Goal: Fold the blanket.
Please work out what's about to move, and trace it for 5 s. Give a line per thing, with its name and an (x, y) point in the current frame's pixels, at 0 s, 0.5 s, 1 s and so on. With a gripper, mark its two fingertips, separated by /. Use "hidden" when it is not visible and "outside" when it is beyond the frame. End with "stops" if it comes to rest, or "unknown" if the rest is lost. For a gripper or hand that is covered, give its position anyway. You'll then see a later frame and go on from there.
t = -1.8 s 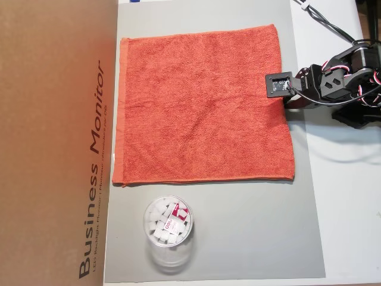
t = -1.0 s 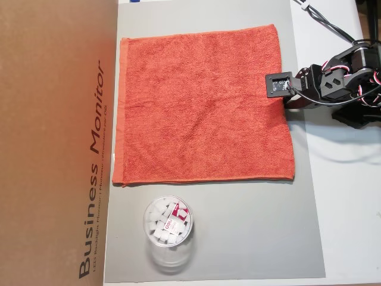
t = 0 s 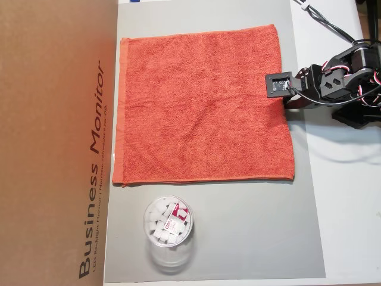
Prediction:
gripper: (281, 106)/(281, 106) (281, 107)/(281, 107) (285, 106)/(285, 105) (297, 98)/(297, 98) (303, 87)/(303, 87) (294, 65)/(294, 64) (295, 34)/(295, 34) (295, 17)/(302, 11) outside outside (277, 5)/(290, 3)

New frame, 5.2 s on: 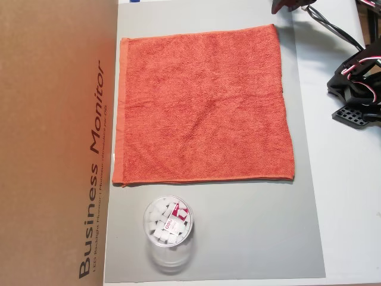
orange-red towel: (202, 107) (202, 107) (202, 107) (202, 107) (202, 107) (204, 106) (213, 96) (226, 82) (226, 79) (221, 77) (218, 79)
gripper: (273, 12)/(285, 10) (268, 26)/(280, 23) (267, 36)/(279, 32) (264, 32)/(273, 29) (264, 32)/(265, 32) (268, 29)/(269, 29) (272, 10)/(273, 10) outside outside outside outside

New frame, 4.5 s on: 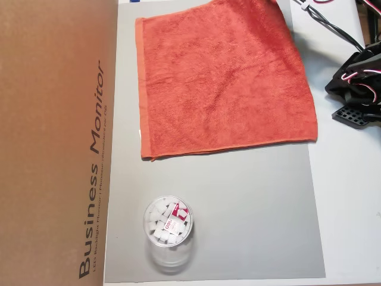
orange-red towel: (221, 77) (218, 79) (215, 81) (211, 86) (206, 93) (203, 99) (202, 100) (202, 101) (201, 101) (201, 102) (198, 107)
gripper: outside outside outside outside (177, 26)/(177, 25) (176, 63)/(176, 62) (171, 92)/(171, 91) (166, 117)/(165, 116) (162, 131)/(161, 130) (157, 138)/(157, 137) (161, 148)/(160, 147)

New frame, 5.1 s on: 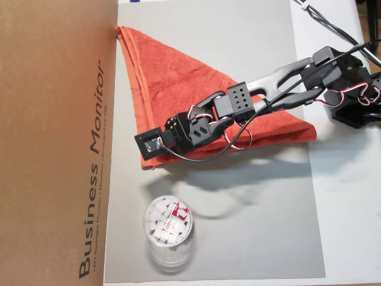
gripper: (158, 151)/(158, 150) (156, 161)/(155, 160) (156, 164)/(149, 152) (170, 169)/(164, 157) (189, 178)/(182, 166) (198, 175)/(190, 161) (217, 148)/(207, 134) (250, 130)/(238, 119) (285, 114)/(271, 111) (276, 94)/(262, 89) (271, 96)/(261, 92)

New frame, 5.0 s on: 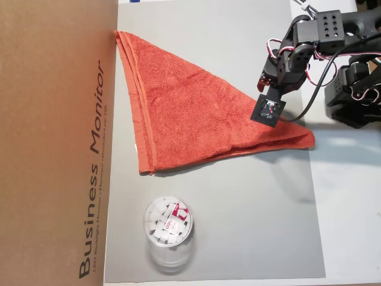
orange-red towel: (195, 113) (195, 114) (195, 114) (194, 115) (191, 118) stops
gripper: (271, 96)/(261, 92) (274, 99)/(274, 99) (270, 105)/(270, 105) (267, 120)/(267, 120) (261, 135)/(261, 135) (258, 133)/(257, 133) (262, 128)/(261, 128) (283, 142)/(273, 142) (296, 148)/(287, 151) (289, 154)/(280, 156) (285, 165)/(276, 168)

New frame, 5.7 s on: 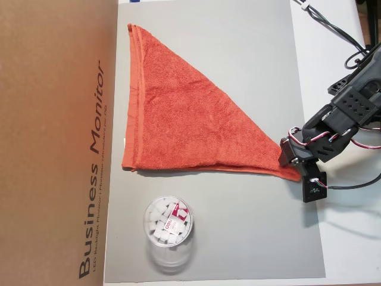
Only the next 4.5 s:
orange-red towel: (190, 120) (193, 121) (199, 122) (212, 127) (223, 130) (225, 129) (221, 124) (217, 118) (212, 111) (208, 104)
gripper: (285, 165)/(284, 165) (285, 166)/(284, 166) (295, 161)/(294, 161) (316, 161)/(315, 161) (326, 159)/(325, 159) (323, 145)/(322, 144) (319, 122)/(318, 121) (290, 93)/(289, 92) (255, 59)/(255, 58) (214, 42)/(215, 41)

